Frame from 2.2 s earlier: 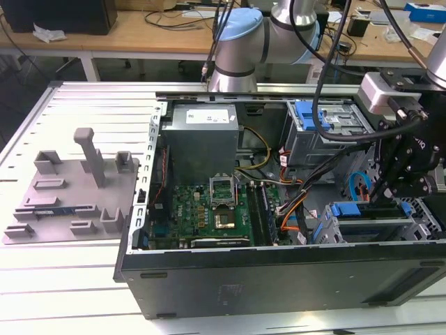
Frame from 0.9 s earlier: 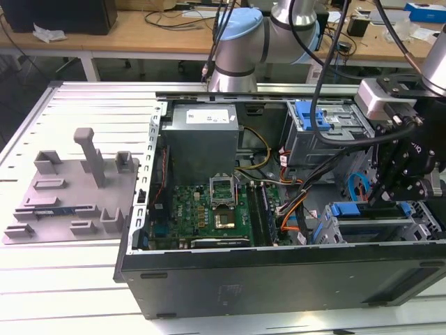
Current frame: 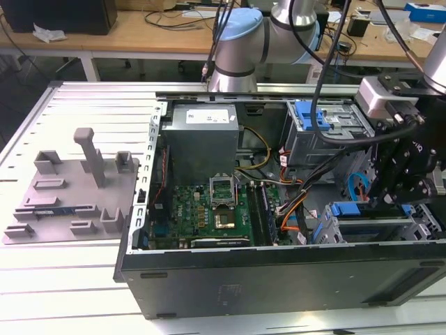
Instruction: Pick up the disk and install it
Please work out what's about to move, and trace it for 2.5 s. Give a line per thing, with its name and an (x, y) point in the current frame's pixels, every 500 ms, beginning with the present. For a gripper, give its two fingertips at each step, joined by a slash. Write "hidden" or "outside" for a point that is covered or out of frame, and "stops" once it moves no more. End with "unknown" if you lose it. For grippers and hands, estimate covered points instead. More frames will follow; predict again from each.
gripper: (374, 198)/(379, 209) (377, 193)/(383, 204) (383, 185)/(390, 196) (388, 179)/(395, 190) (389, 181)/(393, 188) (391, 184)/(392, 185)

